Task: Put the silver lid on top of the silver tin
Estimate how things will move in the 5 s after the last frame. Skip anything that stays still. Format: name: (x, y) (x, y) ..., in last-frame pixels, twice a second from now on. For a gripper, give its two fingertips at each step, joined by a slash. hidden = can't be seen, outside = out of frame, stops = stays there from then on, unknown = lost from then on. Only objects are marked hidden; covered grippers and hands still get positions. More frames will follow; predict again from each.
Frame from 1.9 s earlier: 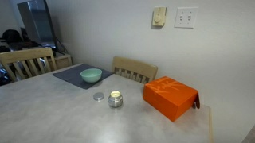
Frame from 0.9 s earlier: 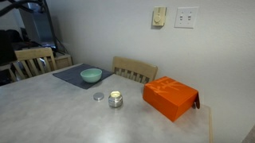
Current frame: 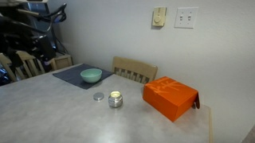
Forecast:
gripper: (48, 69)/(21, 65) (52, 75)/(26, 71) (56, 78)/(31, 75) (72, 77)/(52, 75) (83, 80)/(64, 78) (86, 77)/(68, 75) (91, 81)/(75, 77) (95, 90)/(81, 85) (101, 91)/(88, 88) (104, 94)/(91, 91) (103, 95)/(91, 93)

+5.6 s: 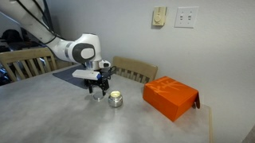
silver lid: (99, 97) (99, 97) (99, 96) (98, 96) (97, 96) (97, 88) (97, 77) (100, 77) (103, 77) (105, 79) (108, 83)
gripper: (104, 95)/(92, 93) (105, 96)/(93, 94) (104, 98)/(92, 96) (103, 98)/(94, 96) (102, 99)/(93, 97) (100, 91)/(91, 90) (102, 78)/(93, 78) (106, 72)/(95, 70) (110, 77)/(100, 74) (111, 82)/(100, 79) (113, 88)/(103, 84)

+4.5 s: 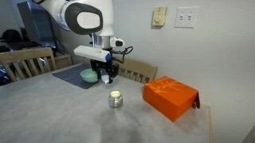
silver lid: (105, 79) (108, 84) (110, 88) (110, 90) (112, 90) (114, 91) (116, 91) (116, 92) (115, 92) (114, 91) (113, 90)
gripper: (111, 83)/(100, 79) (113, 88)/(103, 84) (114, 92)/(104, 88) (115, 93)/(105, 90) (117, 92)/(107, 89) (120, 93)/(111, 89) (121, 95)/(111, 92) (121, 95)/(112, 92) (120, 95)/(111, 92) (118, 95)/(109, 92) (118, 93)/(109, 90)

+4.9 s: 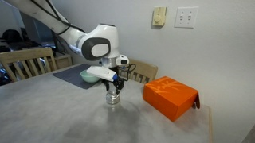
silver lid: (113, 91) (112, 89) (112, 90) (108, 91) (104, 91) (104, 91) (105, 91) (105, 91) (105, 90) stops
silver tin: (113, 97) (113, 96) (112, 97) (110, 97) (107, 97) stops
gripper: (118, 94)/(109, 90) (118, 92)/(109, 90) (116, 92)/(108, 90) (112, 93)/(103, 91) (109, 94)/(100, 91) (109, 94)/(100, 91) (109, 94)/(100, 91) (111, 93)/(102, 90) stops

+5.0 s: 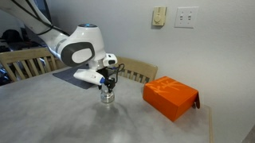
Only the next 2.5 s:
gripper: (110, 92)/(101, 89) (111, 92)/(102, 89) (111, 93)/(102, 90) (112, 94)/(103, 91) (113, 94)/(100, 90) (106, 86)/(93, 83)

